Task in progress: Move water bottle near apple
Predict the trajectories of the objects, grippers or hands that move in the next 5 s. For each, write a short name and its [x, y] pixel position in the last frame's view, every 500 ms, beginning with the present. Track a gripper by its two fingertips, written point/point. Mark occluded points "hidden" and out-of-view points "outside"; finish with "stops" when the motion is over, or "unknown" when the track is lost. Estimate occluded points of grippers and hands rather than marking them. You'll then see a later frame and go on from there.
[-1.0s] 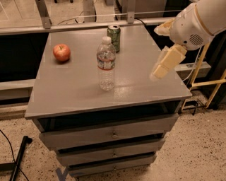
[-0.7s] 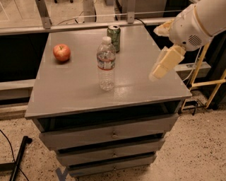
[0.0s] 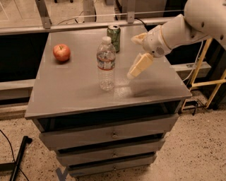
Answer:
clear plastic water bottle: [106, 64] [106, 64] [106, 64] [106, 64] [106, 64] [104, 62] [104, 52] [105, 37] [99, 22] [95, 24] [84, 27]
robot gripper: [130, 76]/[132, 39] [127, 75]/[130, 39] [121, 74]/[125, 38] [115, 74]/[117, 40] [108, 72]/[111, 41] [100, 65]/[103, 45] [98, 54]/[101, 37] [98, 40]/[103, 22] [93, 25]/[97, 7] [88, 27]/[94, 8] [77, 29]/[83, 12]

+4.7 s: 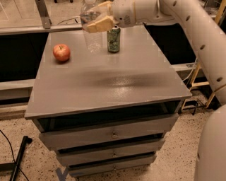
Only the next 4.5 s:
clear plastic water bottle: [92, 25] [80, 28] [76, 32] [75, 37] [74, 42] stops
robot gripper: [85, 28]/[90, 10] [73, 30]/[80, 14] [68, 33]/[75, 19] [67, 37]/[74, 24] [66, 41]/[72, 30] [65, 42]/[72, 30] [64, 42]/[71, 31] [64, 42]/[74, 26] [64, 42]/[77, 21] [64, 42]/[79, 18]

